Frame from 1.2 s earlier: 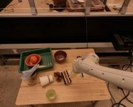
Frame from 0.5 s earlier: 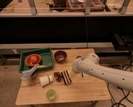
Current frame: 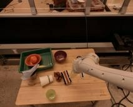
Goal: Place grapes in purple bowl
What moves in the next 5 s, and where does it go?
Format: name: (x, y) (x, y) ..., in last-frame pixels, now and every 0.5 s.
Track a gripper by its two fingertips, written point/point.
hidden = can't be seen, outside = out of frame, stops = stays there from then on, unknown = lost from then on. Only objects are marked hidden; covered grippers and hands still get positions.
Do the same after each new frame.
bunch of red grapes: (58, 76) (58, 76) (58, 76) (58, 76) (58, 76) (58, 76) (57, 76) (61, 71) (69, 64) (67, 57) (62, 54)
robot's right gripper: (70, 75)/(72, 60) (70, 75)/(72, 60) (70, 74)/(72, 60) (65, 74)/(66, 61) (62, 78)/(62, 65) (60, 80)/(60, 68) (57, 78)/(57, 73) (61, 74)/(61, 70) (71, 66)/(72, 62) (69, 58)/(70, 55) (59, 56)/(60, 51)

